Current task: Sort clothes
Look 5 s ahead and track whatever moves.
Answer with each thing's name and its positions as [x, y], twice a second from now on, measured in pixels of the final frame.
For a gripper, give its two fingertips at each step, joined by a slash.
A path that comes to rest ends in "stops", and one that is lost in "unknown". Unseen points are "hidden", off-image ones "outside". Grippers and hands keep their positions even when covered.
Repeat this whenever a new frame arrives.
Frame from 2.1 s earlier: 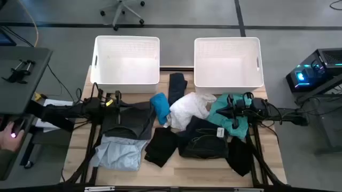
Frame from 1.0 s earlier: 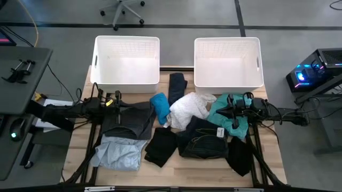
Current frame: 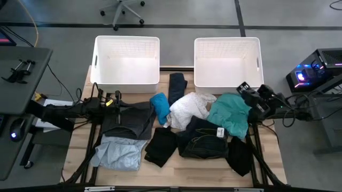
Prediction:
white garment: [189, 110] [189, 110] [189, 110] [189, 110] [189, 111] [188, 111] [186, 114] [189, 97] [197, 68] [208, 54] [223, 50]
robot's right gripper: [241, 91]/[241, 91] [217, 97]/[217, 97] [199, 110]/[200, 105] [181, 114]/[186, 107] [181, 115]/[187, 110] [182, 117]/[184, 116] [182, 112]/[182, 112] [191, 90]/[191, 90] [209, 50]/[209, 49] outside [235, 21]/[235, 21]

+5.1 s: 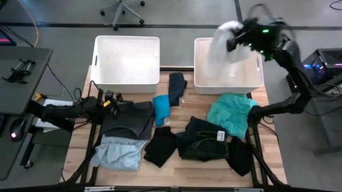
white garment: [226, 50] [215, 70] stops
dark gray garment: [129, 121] [129, 121] [129, 121] [129, 121] [129, 121] [129, 121] [129, 121] [129, 121] [129, 121] [134, 119] [141, 117]
robot's left gripper: [133, 103]/[133, 103] [134, 104]/[134, 104] [134, 104]/[134, 104] [133, 103]/[133, 103] [133, 102]/[133, 102] [137, 110]/[137, 110] [139, 119]/[139, 122] [133, 105]/[134, 114] [132, 103]/[135, 111] [134, 111]/[134, 112] [133, 109]/[133, 109]
robot's right gripper: [229, 31]/[229, 31] [223, 72]/[223, 72] [223, 81]/[223, 81] [223, 79]/[228, 77] [216, 63]/[222, 58] [200, 91]/[204, 84] [196, 95]/[200, 88] [195, 94]/[198, 87] [194, 94]/[198, 87] [194, 94]/[198, 87] [190, 92]/[194, 84]

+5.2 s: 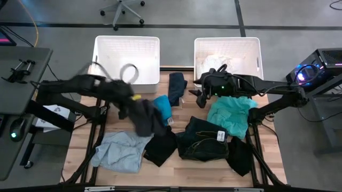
dark gray garment: [143, 116] [137, 77] [133, 61] [131, 68] stops
dark denim jeans: [203, 140] [203, 140] [203, 140] [203, 140] [203, 140] [203, 140] [203, 140] [203, 140] [203, 140] [198, 142] [193, 144]
robot's left gripper: [135, 103]/[135, 103] [120, 42]/[120, 42] [122, 59]/[122, 59] [132, 66]/[132, 67] [125, 64]/[129, 69] [130, 65]/[133, 67] [136, 66]/[136, 66] [139, 74]/[139, 75] [142, 84]/[142, 85] stops
robot's right gripper: [189, 90]/[193, 82] [188, 85]/[192, 78] [187, 89]/[191, 82] [187, 93]/[190, 85] [187, 95]/[190, 87] [187, 97]/[190, 89] [211, 129]/[211, 121] [199, 140]/[199, 132] [187, 140]/[184, 129] [194, 140]/[190, 132] [191, 132]/[191, 131]

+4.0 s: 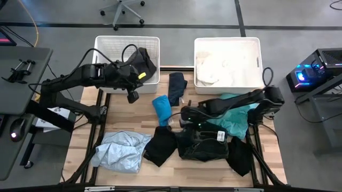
dark denim jeans: [203, 140] [198, 142] [193, 144] [185, 140] [176, 127] [176, 125] [174, 119] [170, 73] [146, 58] [130, 57] [131, 62]
folded black garment: [161, 146] [160, 144] [159, 143] [158, 140] [157, 136] stops
robot's left gripper: [142, 84]/[142, 85] [142, 85]/[143, 86] [144, 86]/[144, 87] [155, 89]/[155, 91] [171, 92]/[172, 102] [184, 107]/[185, 115] [180, 106]/[180, 106] [167, 60]/[167, 60] [131, 27]/[131, 27] [122, 44]/[122, 44] [120, 63]/[123, 66]
robot's right gripper: [187, 140]/[184, 129] [194, 140]/[190, 132] [191, 132]/[191, 131] [191, 115]/[191, 115] [186, 104]/[186, 104] [186, 104]/[186, 104] [196, 108]/[196, 103] [208, 90]/[209, 84] stops

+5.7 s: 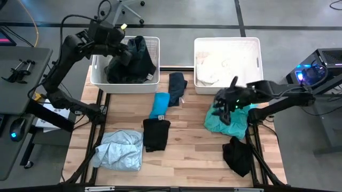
turquoise garment: [230, 116] [230, 116] [229, 116] [228, 116] [217, 115] [199, 115] [203, 65] [233, 61] [229, 70] [227, 76] [226, 75]
robot's left gripper: [128, 48]/[133, 52] [153, 60]/[156, 67] [165, 77]/[167, 84] [167, 78]/[169, 86] [165, 79]/[167, 86] [164, 89]/[166, 96] stops
robot's right gripper: [212, 114]/[213, 108] [216, 119]/[220, 113] [219, 119]/[227, 112] [215, 122]/[220, 119] [214, 121]/[214, 120] [201, 112]/[201, 112] [217, 65]/[217, 64] [233, 54]/[233, 54] [226, 62]/[226, 62] [225, 78]/[227, 77] [227, 66]/[234, 63]

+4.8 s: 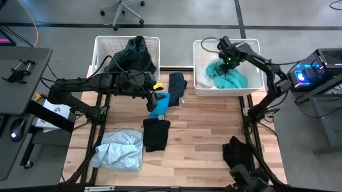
crumpled black garment: [238, 156] [238, 156] [238, 156] [238, 156] [238, 156] [229, 153] [221, 150] [202, 123] [182, 91] [170, 83] [155, 77]
robot's left gripper: [163, 89]/[166, 96] [164, 87]/[167, 94] [168, 84]/[170, 92] [168, 84]/[170, 92] [166, 86]/[168, 94] [166, 86]/[169, 93] [167, 87]/[169, 94] [172, 92]/[172, 100] [175, 85]/[174, 93] [167, 77]/[171, 87] [161, 82]/[161, 83]
robot's right gripper: [224, 71]/[230, 68] [222, 68]/[229, 65] [215, 101]/[218, 95] [225, 146]/[226, 140] [232, 153]/[239, 147] [230, 155]/[237, 151] [224, 152]/[225, 151] [200, 122]/[201, 121] [183, 84]/[184, 84] [168, 80]/[168, 80] [164, 84]/[165, 78]

